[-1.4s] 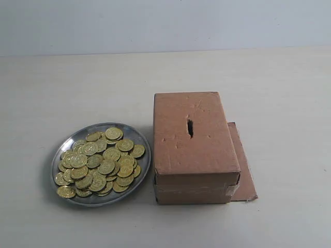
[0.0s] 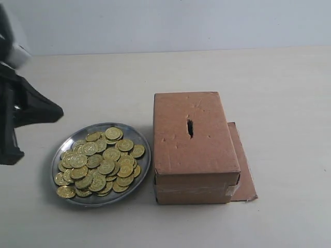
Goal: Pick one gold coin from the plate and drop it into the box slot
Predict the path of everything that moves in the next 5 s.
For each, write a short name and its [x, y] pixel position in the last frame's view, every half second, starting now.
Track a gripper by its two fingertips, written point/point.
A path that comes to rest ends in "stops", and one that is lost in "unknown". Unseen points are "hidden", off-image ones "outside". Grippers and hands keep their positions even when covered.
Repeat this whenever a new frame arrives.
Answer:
round metal plate of coins: [101, 164] [101, 164] [101, 164] [101, 164] [101, 164] [101, 165] [100, 168] [97, 176] [95, 181] stops
robot's left gripper: [58, 113]/[58, 113] [92, 130]/[78, 153] [85, 144]/[61, 165] [93, 164]/[65, 181] [98, 161]/[71, 177] [98, 162]/[72, 178] [90, 161]/[64, 178] [86, 164]/[74, 172] [84, 162]/[56, 180] [90, 172]/[61, 187] [80, 185]/[57, 196]
robot's right gripper: outside [305, 123]/[306, 123] stops

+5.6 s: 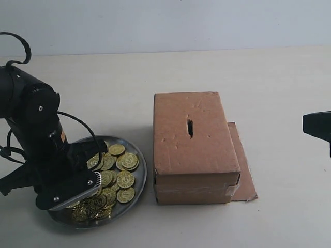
robot's left gripper: [81, 184]/[59, 195] [79, 185]/[62, 192] [79, 181]/[52, 193] [82, 179]/[52, 192] [81, 179]/[54, 191] [82, 179]/[53, 192] [83, 179]/[55, 192] [81, 179]/[59, 189] [82, 172]/[60, 182] stops

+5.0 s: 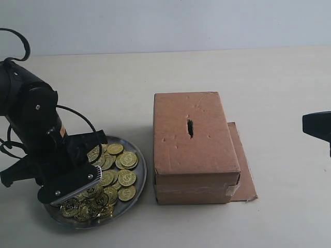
robot's left gripper: [83, 173]/[61, 183] [84, 173]/[62, 184] [84, 173]/[62, 184] [84, 174]/[62, 184] [89, 173]/[66, 185] [90, 176]/[65, 190] [86, 166]/[61, 179] [86, 166]/[62, 180] [85, 167]/[64, 179] [86, 159]/[65, 171] [101, 118]/[91, 141]
robot's right gripper: [304, 124]/[304, 124] [304, 124]/[304, 124] [304, 124]/[304, 124] [304, 124]/[304, 124] [304, 124]/[304, 124] [304, 124]/[304, 124] [304, 124]/[304, 124] [304, 124]/[304, 124] [304, 124]/[304, 124] [304, 124]/[304, 124] [275, 115]/[275, 115]

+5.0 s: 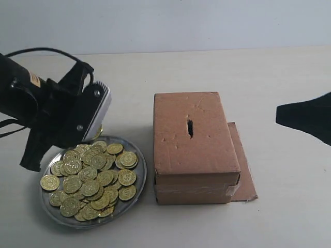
gold coin: [96, 132] [133, 127] [134, 122] [133, 119] [140, 113] [144, 112] [163, 109] [197, 113] [205, 119] [195, 122] [192, 123]
robot's left gripper: [101, 118]/[91, 141] [133, 109]/[131, 138] [120, 102]/[121, 130] [131, 101]/[132, 130] [141, 98]/[143, 127] [144, 98]/[144, 128] [134, 101]/[133, 146] [110, 112]/[110, 155] [105, 122]/[107, 165] stops
robot's right gripper: [275, 115]/[275, 115] [197, 119]/[198, 119] [148, 96]/[164, 102] [127, 103]/[153, 114] [129, 103]/[154, 114] [138, 107]/[144, 110] [155, 101]/[156, 101] [214, 107]/[214, 107] [195, 120]/[196, 120] [186, 118]/[187, 118] [187, 119]/[187, 119]

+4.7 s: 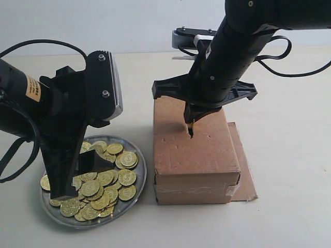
robot's left gripper: [106, 124]/[108, 167] [106, 124]/[108, 167] [106, 124]/[108, 167] [106, 124]/[108, 167] [106, 124]/[108, 167] [95, 134]/[95, 135] [24, 103]/[25, 103] outside outside outside outside
robot's right gripper: [186, 119]/[187, 119] [188, 119]/[188, 119] [191, 120]/[192, 120] [191, 120]/[191, 120] [185, 119]/[195, 119] [205, 7]/[205, 7] outside outside [327, 155]/[327, 155] stops

